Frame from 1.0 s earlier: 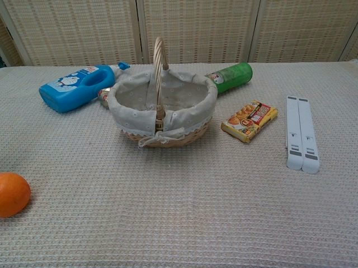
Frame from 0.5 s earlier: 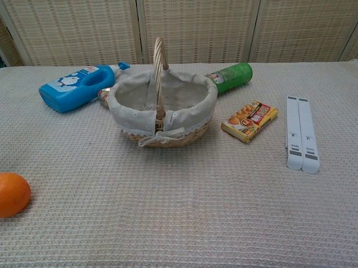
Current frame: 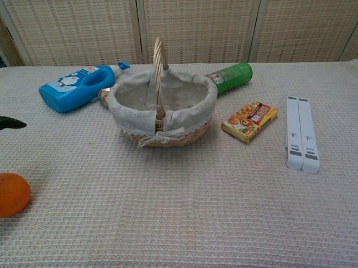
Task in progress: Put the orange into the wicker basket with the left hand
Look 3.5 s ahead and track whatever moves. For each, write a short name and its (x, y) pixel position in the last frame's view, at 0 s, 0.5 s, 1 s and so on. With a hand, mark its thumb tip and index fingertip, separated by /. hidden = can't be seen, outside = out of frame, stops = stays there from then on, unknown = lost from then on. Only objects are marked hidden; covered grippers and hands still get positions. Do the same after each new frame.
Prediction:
orange: (7, 194) (7, 194) (10, 196) (12, 177) (30, 94) (89, 69) (125, 74) (163, 104)
left robot hand: (0, 193)/(26, 125) (16, 212)/(50, 147) (26, 214)/(54, 157) (31, 192)/(43, 166) (54, 111)/(56, 95) (112, 85)/(113, 71) (145, 88)/(147, 58) (141, 88)/(153, 44)

